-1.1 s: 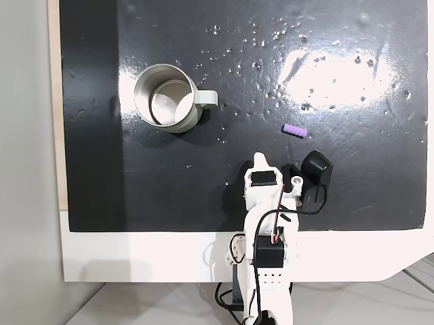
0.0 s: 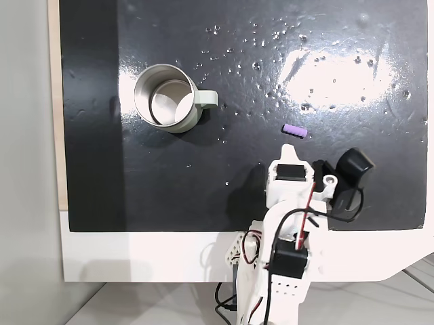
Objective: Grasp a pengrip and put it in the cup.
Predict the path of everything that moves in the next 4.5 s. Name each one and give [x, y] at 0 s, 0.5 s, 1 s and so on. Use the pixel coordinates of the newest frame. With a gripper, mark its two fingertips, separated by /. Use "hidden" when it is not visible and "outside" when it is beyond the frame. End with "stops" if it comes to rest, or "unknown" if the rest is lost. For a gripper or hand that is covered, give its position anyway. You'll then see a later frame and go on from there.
purple pen grip: [295, 131] hidden hidden hidden [296, 129] [294, 131] [276, 133] hidden hidden hidden
gripper: [290, 147]/[290, 146] [302, 139]/[305, 127] [300, 136]/[304, 122] [297, 137]/[301, 121] [301, 133]/[305, 118] [302, 133]/[302, 132] [276, 132]/[276, 131] [216, 103]/[216, 102] [181, 83]/[180, 82] [162, 90]/[158, 78]

